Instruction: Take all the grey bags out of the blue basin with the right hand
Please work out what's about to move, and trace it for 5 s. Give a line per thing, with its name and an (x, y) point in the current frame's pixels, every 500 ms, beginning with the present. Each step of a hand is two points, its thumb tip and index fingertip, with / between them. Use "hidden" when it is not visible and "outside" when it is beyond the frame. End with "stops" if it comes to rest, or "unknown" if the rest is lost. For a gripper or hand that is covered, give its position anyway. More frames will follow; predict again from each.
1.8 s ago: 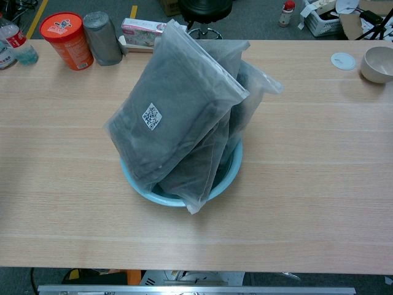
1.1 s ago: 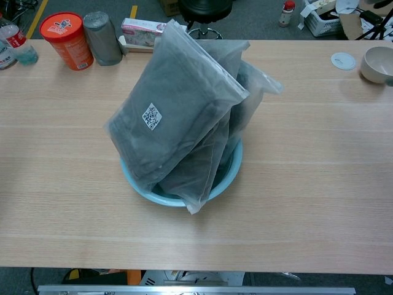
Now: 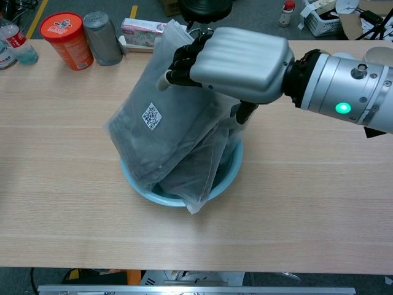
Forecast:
flat light grey bag: (173, 106) (166, 104) (161, 93) (161, 66) (187, 18) (215, 3) (238, 11) (255, 58) (257, 100) stops
long grey bag with white sticker: (195, 119) (195, 119) (192, 115) (189, 111) stops
silver five-fingered robot hand: (220, 125)/(159, 88) (208, 124)/(138, 95) (184, 106)/(145, 86) (178, 67)/(158, 49) outside outside outside (266, 36)/(236, 0) (241, 37)/(212, 0) (260, 66)/(202, 13) (239, 85)/(173, 42)

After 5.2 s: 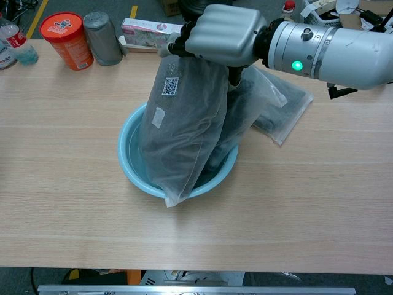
long grey bag with white sticker: (186, 112) (181, 103) (192, 42) (208, 10) (199, 20) (214, 49) (214, 69) stops
plump dark grey bag: (223, 120) (223, 112) (223, 112) (223, 112) (223, 112) (223, 114) (222, 116) (222, 116) (222, 116) (214, 117) (220, 81)
blue plastic basin: (178, 147) (176, 135) stops
silver five-fingered robot hand: (227, 91)/(160, 55) (211, 73)/(184, 56) outside outside outside (232, 22)/(209, 0) (255, 28)/(230, 0) (290, 100)/(228, 47) (281, 123)/(210, 85) (248, 111)/(226, 97) (247, 63)/(239, 35)

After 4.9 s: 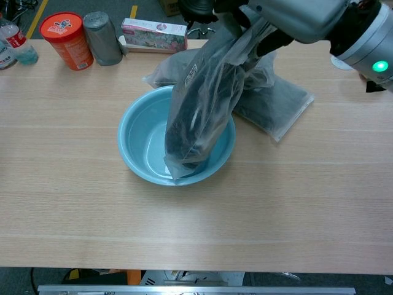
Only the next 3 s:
plump dark grey bag: (212, 88) (250, 54) (292, 59) (324, 96) (317, 103) (323, 125) (347, 160)
silver five-fingered robot hand: (247, 63)/(239, 35) outside outside (371, 64)/(375, 20) (339, 51)/(339, 8) (340, 32)/(341, 0) (378, 20)/(384, 0)

